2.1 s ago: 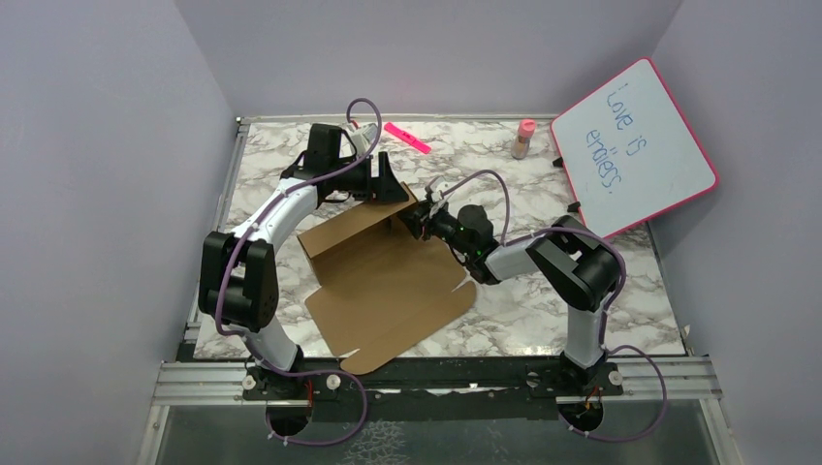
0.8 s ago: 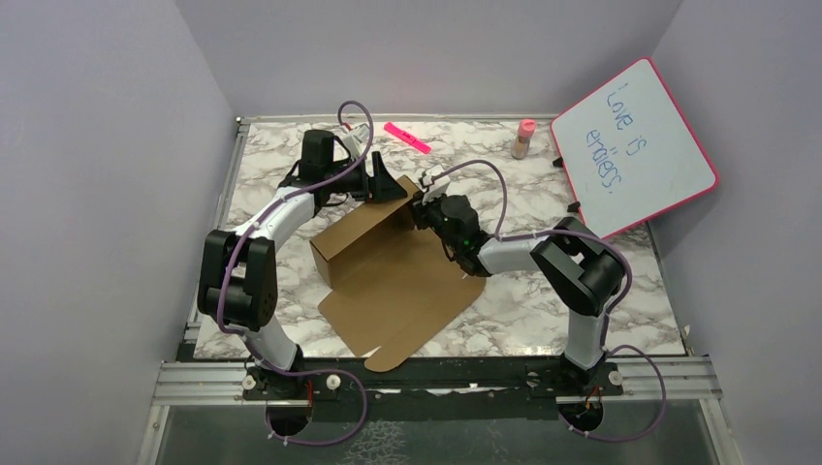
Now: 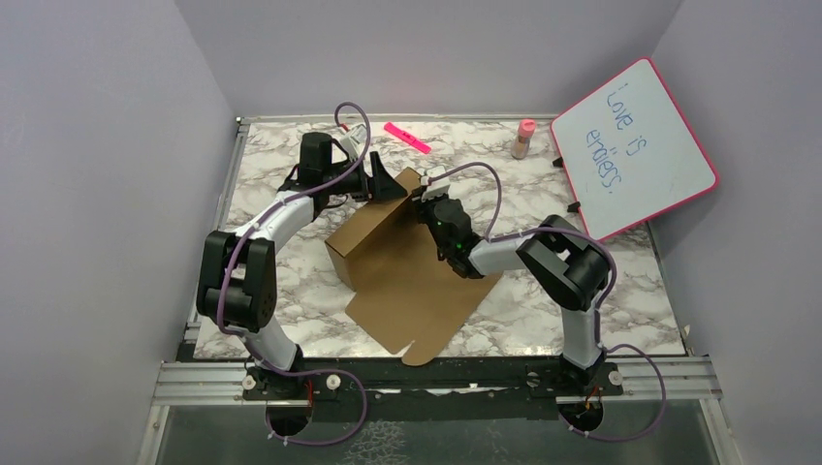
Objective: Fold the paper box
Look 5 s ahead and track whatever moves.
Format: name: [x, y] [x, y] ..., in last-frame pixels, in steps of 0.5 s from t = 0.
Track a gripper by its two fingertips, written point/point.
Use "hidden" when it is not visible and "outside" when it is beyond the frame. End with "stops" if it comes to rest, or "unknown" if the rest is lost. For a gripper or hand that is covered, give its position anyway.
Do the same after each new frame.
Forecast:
brown cardboard box: [411, 266] [421, 270] [421, 270] [421, 270] [421, 270] [421, 270] [421, 266] [413, 256] [400, 245] [385, 238] [393, 240]
robot's left gripper: [392, 194]/[407, 192] [379, 197]/[399, 195] [362, 192]/[392, 198] [380, 193]/[415, 209] [385, 202]/[412, 219] [380, 202]/[396, 213] [379, 202]/[384, 206] [356, 193]/[358, 195] [349, 207]/[351, 208] [350, 238]/[354, 237] [351, 240]/[365, 233]
robot's right gripper: [415, 189]/[424, 186] [419, 197]/[444, 187] [426, 213]/[458, 198] [454, 232]/[488, 222] [471, 221]/[507, 218] [481, 217]/[518, 217] [486, 213]/[522, 213] [486, 201]/[521, 199] [487, 175]/[527, 169] [461, 189]/[500, 178] [438, 181]/[475, 164]

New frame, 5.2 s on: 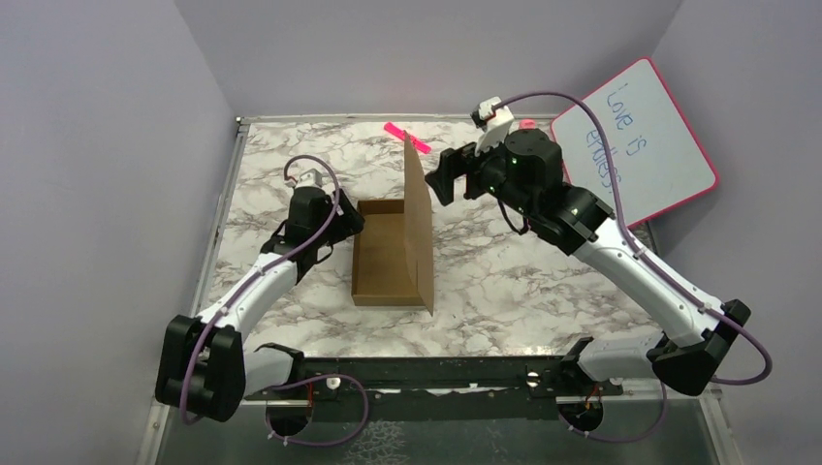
brown cardboard box: [396, 241] [396, 241] [396, 241] [429, 244] [424, 226] [414, 221] stops
robot's left gripper: [338, 228]/[362, 218] [296, 194]/[334, 188] [283, 203]/[323, 198] [283, 204]/[323, 199] [283, 205]/[323, 200] [281, 203]/[322, 203] [294, 187]/[332, 195] [312, 161]/[341, 177] [339, 160]/[353, 175] [348, 170]/[350, 172] [345, 168]/[345, 168]
robot's right gripper: [428, 176]/[464, 157] [394, 179]/[430, 159] [401, 184]/[422, 170] [416, 175]/[416, 175] [407, 165]/[407, 165] [397, 168]/[399, 157] [426, 171]/[439, 135] [470, 170]/[490, 139] [483, 183]/[497, 163] [489, 176]/[491, 174] [485, 170]/[485, 170]

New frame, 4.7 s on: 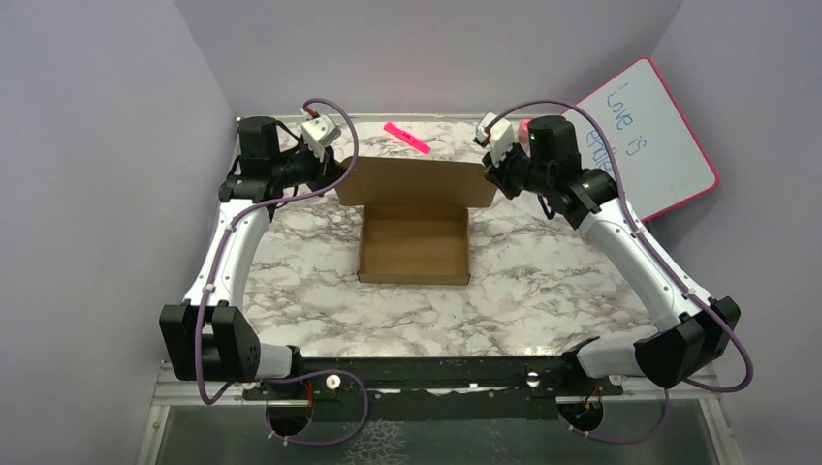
robot's left gripper: [349, 170]/[350, 171] [345, 170]/[345, 170] [359, 168]/[360, 168] [354, 163]/[364, 163] [306, 150]/[331, 155] [334, 161]/[353, 175] [327, 160]/[346, 177] [327, 163]/[347, 185] [335, 173]/[352, 194] [348, 186]/[352, 190] [351, 186]/[353, 187]
robot's right gripper: [488, 175]/[488, 175] [483, 169]/[483, 169] [489, 165]/[489, 165] [487, 156]/[498, 155] [491, 157]/[524, 143] [487, 179]/[514, 155] [491, 186]/[505, 172] [493, 182]/[499, 176] [491, 181]/[496, 175] [486, 180]/[488, 178] [474, 181]/[475, 180]

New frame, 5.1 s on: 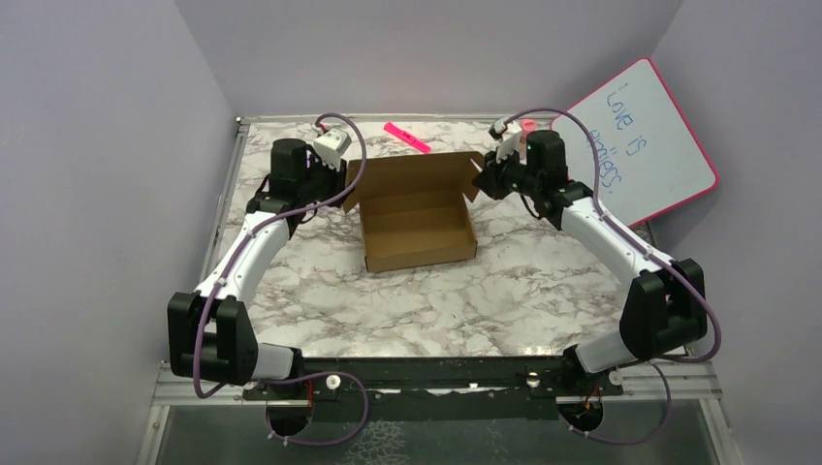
robot's left gripper: [351, 186]/[354, 187] [353, 189]/[359, 190] [336, 200]/[352, 202] [299, 184]/[334, 197] [327, 184]/[349, 199] [335, 188]/[344, 195] [338, 190]/[342, 193] [343, 191]/[345, 192] [350, 190]/[352, 191] [356, 187]/[357, 187] [358, 184]/[360, 184]

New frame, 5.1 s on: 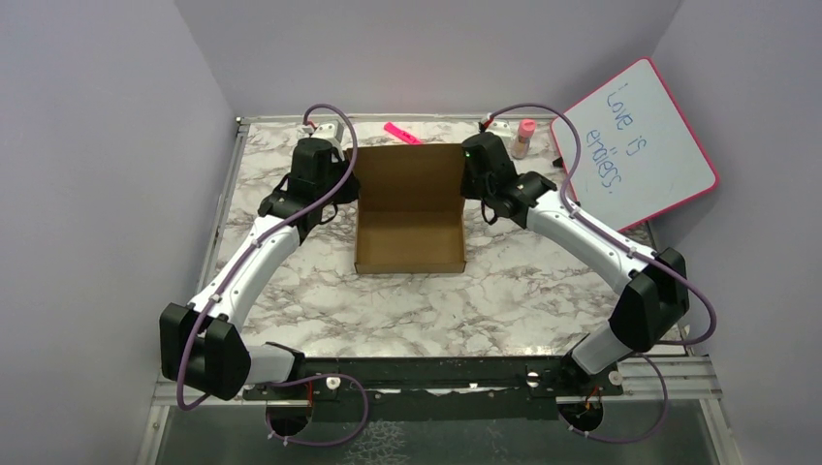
brown cardboard box: [410, 208] [411, 208] [413, 218] [414, 229] [414, 229] [414, 229] [414, 231] [415, 235] stops
robot's left gripper: [358, 184]/[360, 184] [357, 188]/[359, 188] [355, 201]/[358, 201] [353, 233]/[359, 232] [338, 233]/[364, 231] [309, 185]/[343, 184] [330, 169]/[361, 169] [339, 197]/[365, 198] [344, 231]/[366, 230] [355, 240]/[370, 238] [362, 249]/[374, 247]
robot's right gripper: [465, 182]/[466, 182] [465, 183]/[465, 183] [468, 193]/[469, 193] [466, 220]/[474, 221] [462, 223]/[492, 222] [480, 182]/[518, 179] [455, 165]/[494, 158] [454, 201]/[488, 192] [460, 222]/[491, 215] [454, 234]/[478, 230] [454, 248]/[475, 245]

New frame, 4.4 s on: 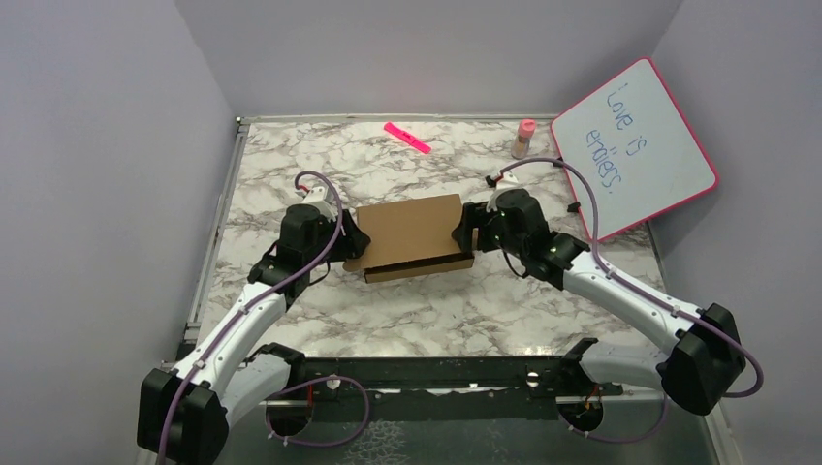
brown cardboard box: [412, 239] [412, 240] [412, 241] [413, 242] [413, 246] [413, 244] [418, 239] [423, 233] stops
robot's left gripper: [352, 240]/[369, 238] [362, 248]/[373, 246] [355, 250]/[367, 247] [356, 250]/[368, 247] [358, 258]/[369, 255] [359, 257]/[369, 254] [359, 256]/[370, 253] [369, 243]/[376, 241] [371, 238]/[383, 234] [351, 236]/[376, 225] [332, 224]/[359, 212]
robot's right gripper: [455, 232]/[480, 227] [454, 248]/[475, 245] [455, 247]/[476, 244] [455, 243]/[475, 240] [454, 247]/[472, 245] [459, 244]/[477, 241] [465, 245]/[478, 244] [468, 242]/[477, 242] [469, 236]/[484, 235] [463, 233]/[485, 223] [422, 266]/[437, 237]

